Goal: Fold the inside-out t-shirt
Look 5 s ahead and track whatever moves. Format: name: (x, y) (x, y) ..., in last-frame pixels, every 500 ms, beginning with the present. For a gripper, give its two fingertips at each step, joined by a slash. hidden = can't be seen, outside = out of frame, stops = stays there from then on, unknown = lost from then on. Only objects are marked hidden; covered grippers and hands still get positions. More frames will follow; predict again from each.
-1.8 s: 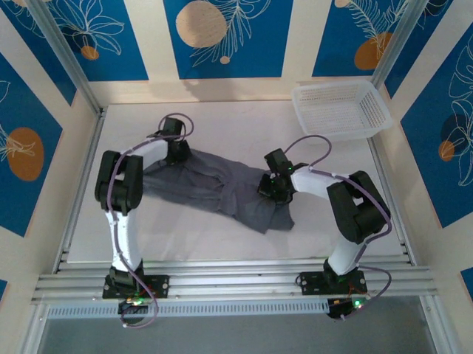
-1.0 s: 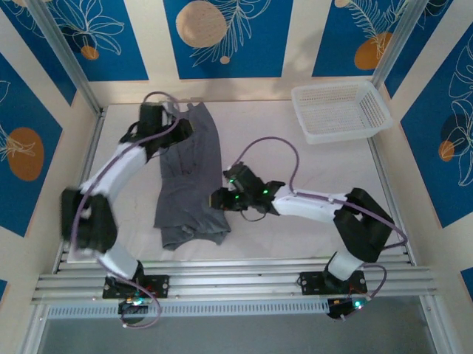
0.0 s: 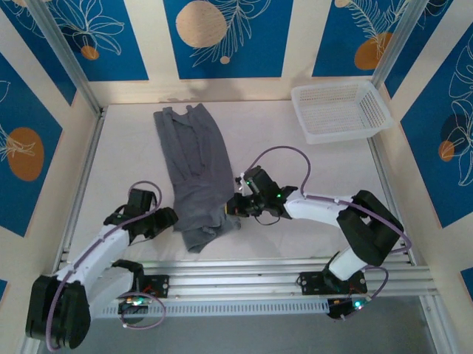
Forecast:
grey t-shirt: (197, 174) (197, 174) (197, 174) (199, 176) (202, 179) (206, 183) (203, 153) (202, 152) (202, 152) (206, 161) (215, 183)
robot's left gripper: (163, 227)/(175, 219) (184, 223)/(187, 220) (176, 224)/(187, 218) (179, 223)/(191, 217) (194, 219)/(194, 219) (190, 221)/(190, 221) (178, 154)/(178, 154) (166, 139)/(181, 128) (176, 181)/(189, 174) (186, 190)/(186, 189) (184, 213)/(197, 208)
robot's right gripper: (226, 210)/(227, 210) (223, 214)/(223, 214) (224, 215)/(224, 215) (224, 215)/(224, 215) (225, 216)/(225, 216) (235, 220)/(235, 220) (223, 141)/(223, 141) (214, 121)/(228, 124) (233, 170)/(244, 172) (237, 184)/(237, 184) (255, 196)/(264, 199)

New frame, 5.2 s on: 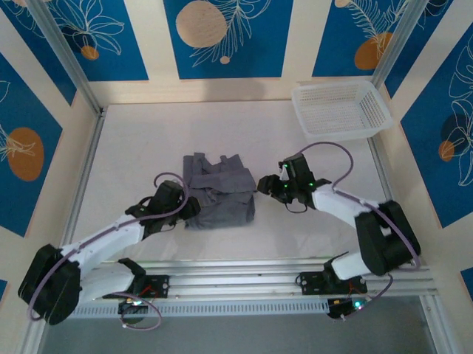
grey t-shirt: (219, 192) (219, 192) (219, 192) (217, 189) (217, 187) (217, 187) (217, 187) (218, 189) (219, 191) (222, 187) (226, 181)
robot's left gripper: (183, 211)/(196, 206) (191, 202)/(199, 199) (190, 189)/(191, 189) (182, 151)/(192, 143) (168, 165)/(183, 156) (179, 166)/(190, 160) (187, 162)/(192, 160) (194, 160)/(194, 160) (193, 162)/(194, 162) (195, 164)/(195, 164) (190, 128)/(190, 128)
robot's right gripper: (259, 187)/(268, 192) (247, 186)/(247, 186) (243, 183)/(244, 183) (240, 140)/(247, 145) (245, 158)/(257, 162) (232, 162)/(242, 164) (231, 162)/(241, 165) (234, 163)/(247, 166) (237, 162)/(249, 165) (230, 166)/(235, 167) (239, 132)/(240, 132)

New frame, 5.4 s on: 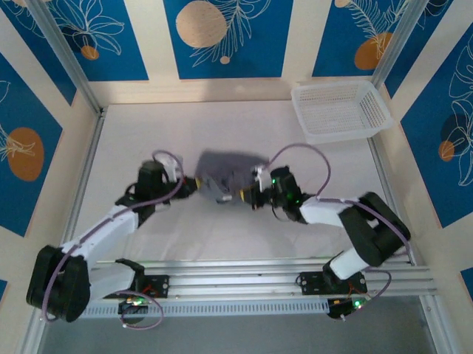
grey t-shirt: (230, 176) (229, 189) (241, 184) (245, 178) (245, 178) (236, 178) (205, 170) (162, 158) (156, 150) (141, 129) (132, 123)
robot's left gripper: (198, 182)/(198, 182) (195, 197)/(195, 197) (211, 171)/(211, 171) (212, 168)/(221, 167) (228, 166)/(237, 167) (211, 174)/(225, 173) (180, 175)/(202, 176) (157, 182)/(177, 175) (177, 164)/(186, 160) (156, 141)/(163, 135) (148, 133)/(155, 125)
robot's right gripper: (241, 191)/(242, 190) (246, 201)/(247, 201) (265, 182)/(266, 182) (266, 175)/(277, 177) (259, 169)/(272, 171) (263, 174)/(276, 178) (216, 176)/(224, 177) (203, 161)/(215, 162) (252, 184)/(263, 186) (271, 191)/(281, 194) (276, 192)/(287, 196)

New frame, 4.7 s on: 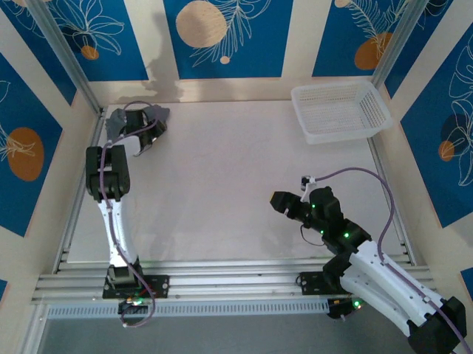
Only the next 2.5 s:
robot's left gripper: (155, 134)/(161, 127) (142, 135)/(150, 125) (149, 141)/(165, 128) (155, 180)/(181, 179) (127, 174)/(153, 172) (141, 169)/(166, 171)
robot's right gripper: (272, 195)/(283, 198) (277, 191)/(289, 195) (295, 175)/(313, 181) (312, 163)/(333, 170) (300, 167)/(323, 168) (300, 165)/(324, 166)

